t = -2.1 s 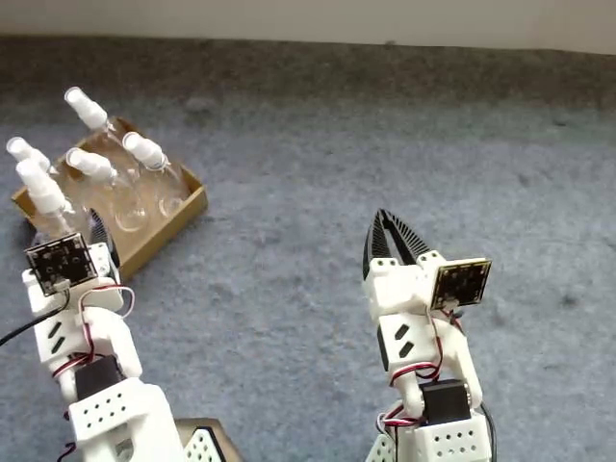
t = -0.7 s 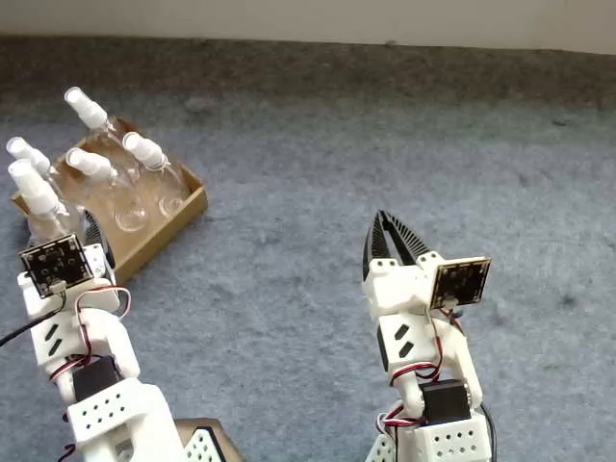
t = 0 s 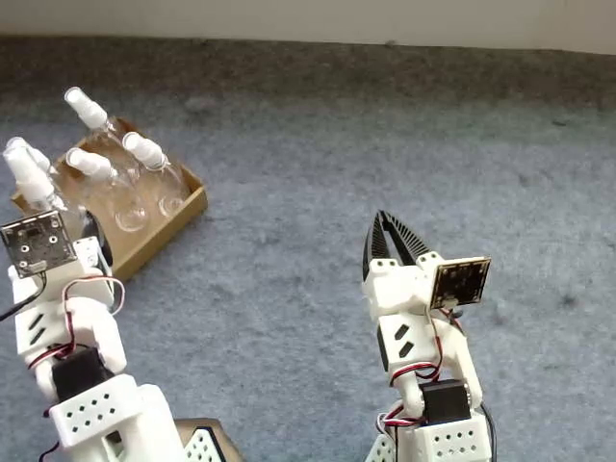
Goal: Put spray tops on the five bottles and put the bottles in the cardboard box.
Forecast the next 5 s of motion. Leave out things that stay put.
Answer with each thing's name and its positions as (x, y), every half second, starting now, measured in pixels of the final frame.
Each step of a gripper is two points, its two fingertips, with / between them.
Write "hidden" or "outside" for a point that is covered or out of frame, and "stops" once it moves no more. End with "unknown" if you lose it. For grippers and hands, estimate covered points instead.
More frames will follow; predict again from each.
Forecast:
clear spray bottle: (49, 207) (28, 193) (35, 183) (39, 186) (43, 189) (42, 188) (28, 173) (18, 159) (14, 148) (9, 137) (19, 152)
left gripper: (37, 227)/(86, 210) (15, 211)/(67, 192) (26, 213)/(76, 196) (28, 211)/(77, 195) (30, 210)/(78, 193) (28, 206)/(75, 188) (12, 190)/(61, 171) (2, 176)/(51, 157) (1, 166)/(48, 147) (0, 156)/(46, 137) (5, 166)/(54, 146)

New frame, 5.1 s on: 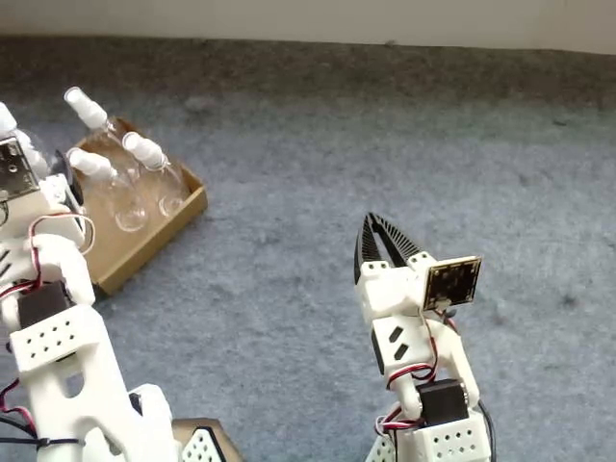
clear spray bottle: (21, 156) (33, 168) (38, 178) (44, 187) (49, 196) (39, 183) (20, 156) (0, 129) (0, 129) (0, 128) (9, 153)
left gripper: (6, 169)/(57, 149) (16, 186)/(66, 167) (23, 195)/(71, 177) (29, 203)/(76, 186) (34, 210)/(80, 194) (28, 195)/(65, 179) (14, 167)/(38, 148) (0, 138)/(11, 117) (0, 138)/(10, 117) (0, 138)/(9, 117) (2, 167)/(35, 149)

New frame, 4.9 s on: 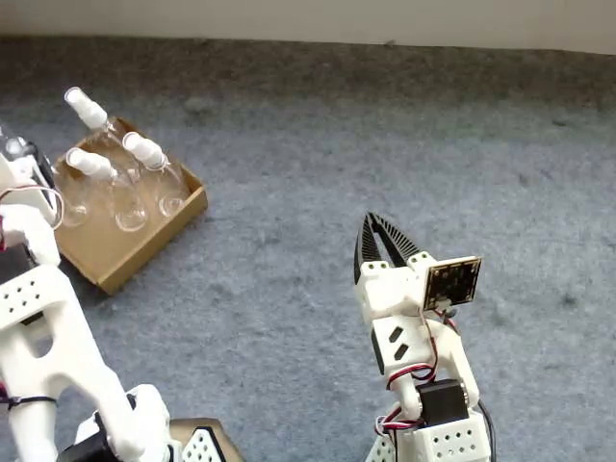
clear spray bottle: (6, 148) (22, 171) (34, 186) (52, 190) (65, 195) (69, 199) (71, 200) (73, 201) (74, 202) (79, 205) (78, 207)
clear spray bottle: (110, 192) (110, 192) (110, 192) (110, 192) (110, 192) (110, 191) (109, 191) (109, 190) (109, 190) (106, 185) (101, 180)
left gripper: (0, 162)/(31, 142) (9, 191)/(53, 173) (22, 201)/(67, 184) (40, 206)/(85, 190) (52, 210)/(97, 196) (56, 213)/(100, 198) (58, 215)/(102, 201) (61, 217)/(104, 203) (63, 218)/(105, 205) (68, 225)/(110, 213) (65, 226)/(107, 213)

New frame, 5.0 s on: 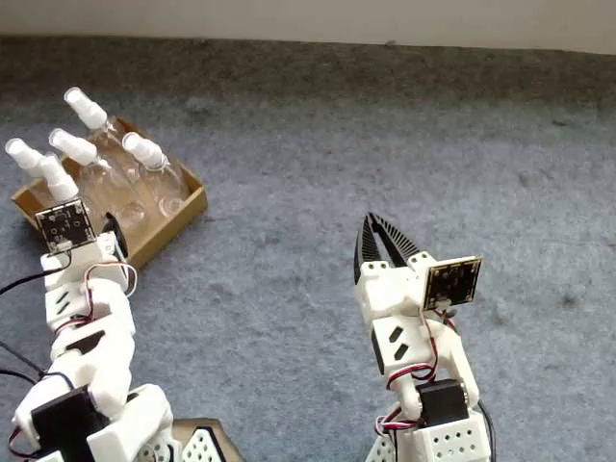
clear spray bottle: (78, 207) (78, 217) (80, 230) (84, 237) stops
clear spray bottle: (101, 180) (84, 177) (87, 180) stops
clear spray bottle: (48, 186) (40, 195) (42, 206) (46, 209) stops
left gripper: (65, 226)/(107, 213) (66, 233)/(112, 218) (70, 243)/(116, 226) (73, 248)/(120, 231) (73, 248)/(124, 231) (72, 247)/(128, 229) (67, 245)/(127, 229) (50, 246)/(114, 228) (44, 260)/(94, 244) (93, 263)/(124, 256) (93, 267)/(115, 265)

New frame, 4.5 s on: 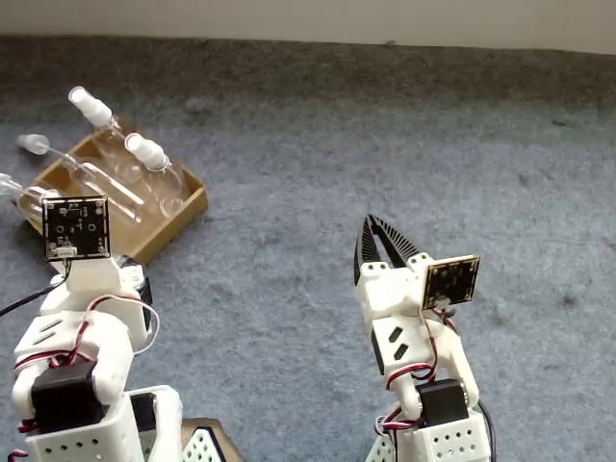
left gripper: (93, 263)/(124, 256) (93, 267)/(115, 265) (98, 272)/(115, 272) (113, 278)/(131, 277) (131, 281)/(148, 280) (150, 285)/(165, 284) (165, 296)/(178, 296) (170, 314)/(182, 314) (168, 320)/(179, 320) stops
right gripper: (367, 217)/(372, 215) (372, 216)/(376, 215) (396, 221)/(402, 220) (427, 237)/(433, 236) (423, 259)/(429, 259) (418, 281)/(424, 282) (414, 306)/(421, 307) (413, 323)/(420, 324) (415, 325)/(422, 326) stops

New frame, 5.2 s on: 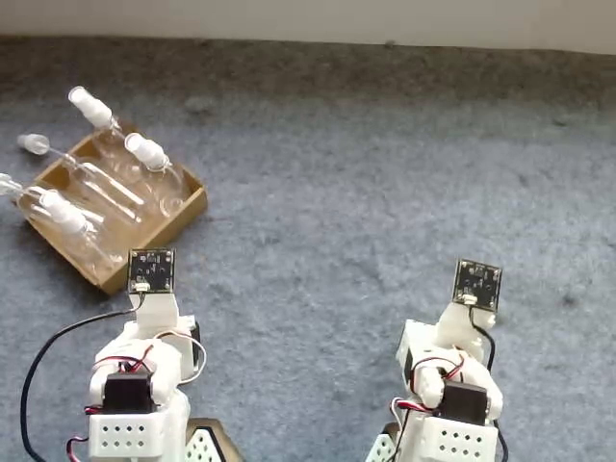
right gripper: (419, 326)/(425, 327) (414, 324)/(421, 325) (406, 323)/(413, 323) stops

